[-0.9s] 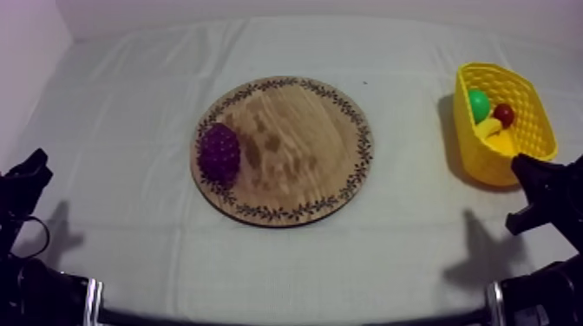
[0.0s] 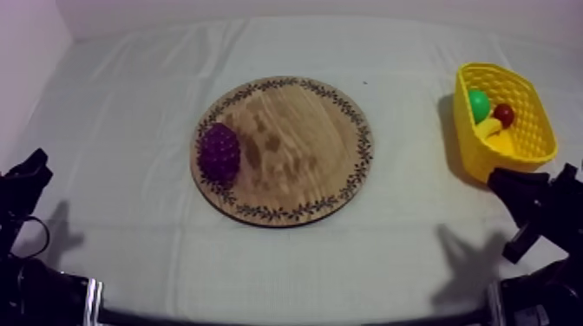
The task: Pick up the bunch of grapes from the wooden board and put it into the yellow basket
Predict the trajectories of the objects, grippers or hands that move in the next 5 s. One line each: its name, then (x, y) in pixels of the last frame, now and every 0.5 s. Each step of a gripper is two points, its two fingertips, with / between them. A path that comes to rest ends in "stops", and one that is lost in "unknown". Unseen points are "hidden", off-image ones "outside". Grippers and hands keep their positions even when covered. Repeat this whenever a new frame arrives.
purple bunch of grapes: (219, 155) (219, 155) (219, 155) (219, 155) (219, 155) (219, 155) (219, 155) (219, 155) (219, 155) (220, 154) (219, 139)
robot's right gripper: (497, 179)/(498, 177) (509, 137)/(509, 137) (462, 22)/(463, 22) (315, 11)/(316, 10) (228, 44)/(229, 43) (188, 60)/(243, 37) (189, 101)/(249, 72) (198, 137)/(251, 108) (201, 162)/(248, 133) (207, 161)/(248, 136) (206, 152)/(241, 130)

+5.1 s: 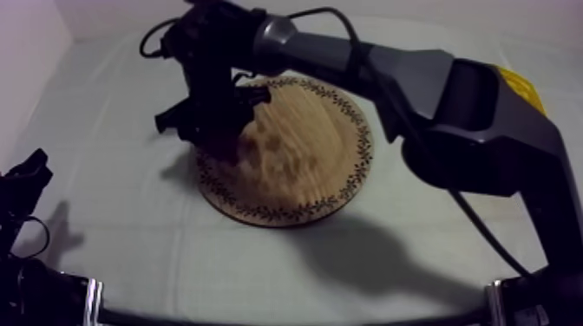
purple bunch of grapes: (219, 136) (226, 75) (294, 44) (400, 34) (492, 41) (525, 75) (523, 94) (511, 127) (508, 144) stops
robot's right gripper: (204, 142)/(241, 120) (199, 73)/(244, 52) (252, 32)/(299, 14) (378, 14)/(418, 5) (471, 38)/(509, 35) (515, 73)/(550, 72) (507, 90)/(542, 89) (490, 106)/(528, 105) (490, 92)/(537, 91) (513, 74)/(544, 76) (533, 102)/(538, 102)

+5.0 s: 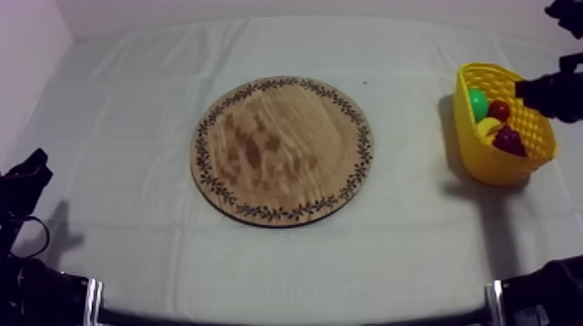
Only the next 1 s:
robot's right gripper: (533, 102)/(538, 102) (536, 144)/(537, 144) (534, 164)/(534, 163)

